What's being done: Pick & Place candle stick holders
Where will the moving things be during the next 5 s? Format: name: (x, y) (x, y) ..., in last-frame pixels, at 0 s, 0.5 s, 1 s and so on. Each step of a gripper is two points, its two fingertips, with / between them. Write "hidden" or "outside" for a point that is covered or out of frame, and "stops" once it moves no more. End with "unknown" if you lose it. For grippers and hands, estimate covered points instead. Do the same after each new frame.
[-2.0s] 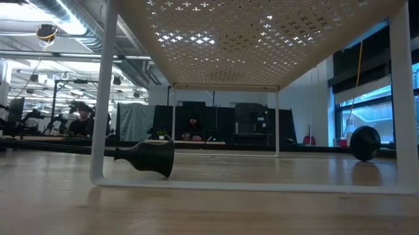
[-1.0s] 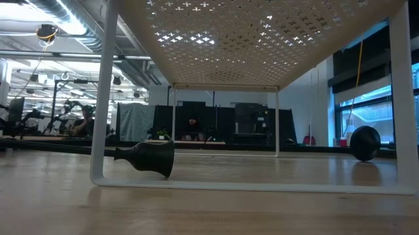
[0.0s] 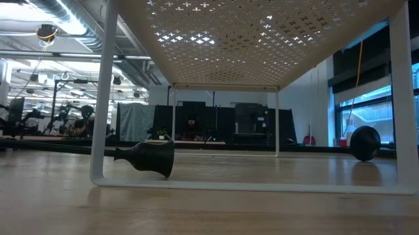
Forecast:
black candlestick holder: (110, 155) (110, 155) (110, 155) (110, 155) (107, 154) (93, 130) (85, 115) hidden hidden hidden hidden
robot's left gripper: outside (123, 6)/outside (13, 89)/outside outside outside outside (13, 106)/(13, 106) (58, 78)/(58, 78) (114, 20)/(114, 19) outside outside

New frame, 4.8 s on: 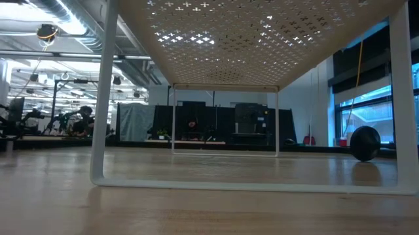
robot's left gripper: outside outside outside outside outside outside outside outside outside (195, 1)/outside outside

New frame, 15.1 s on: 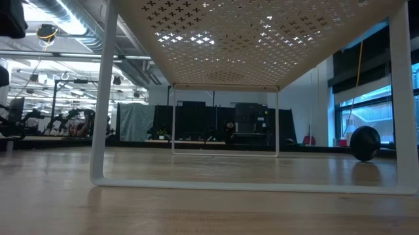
white patterned cloth roll: hidden hidden hidden hidden (1, 137) (9, 118) (30, 90) (69, 68) (102, 66) (123, 66) hidden
robot's left gripper: outside outside outside outside outside outside (40, 104)/(16, 98) (81, 85)/(71, 77) (105, 83)/(99, 75) (127, 79)/(123, 70) (157, 54)/(155, 43)

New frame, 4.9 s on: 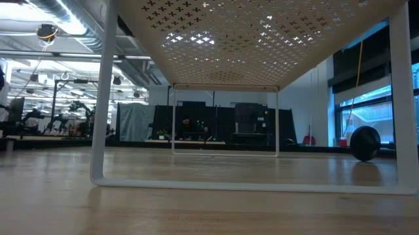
robot's left gripper: (153, 51)/(151, 40) (173, 69)/(172, 60) (178, 69)/(178, 59) (181, 76)/(180, 68) (182, 77)/(181, 68) (182, 79)/(181, 70) (182, 79)/(182, 69) (180, 70)/(178, 60) (175, 21)/(172, 5) outside outside
robot's right gripper: outside outside outside outside outside outside outside outside outside outside/(292, 0) outside

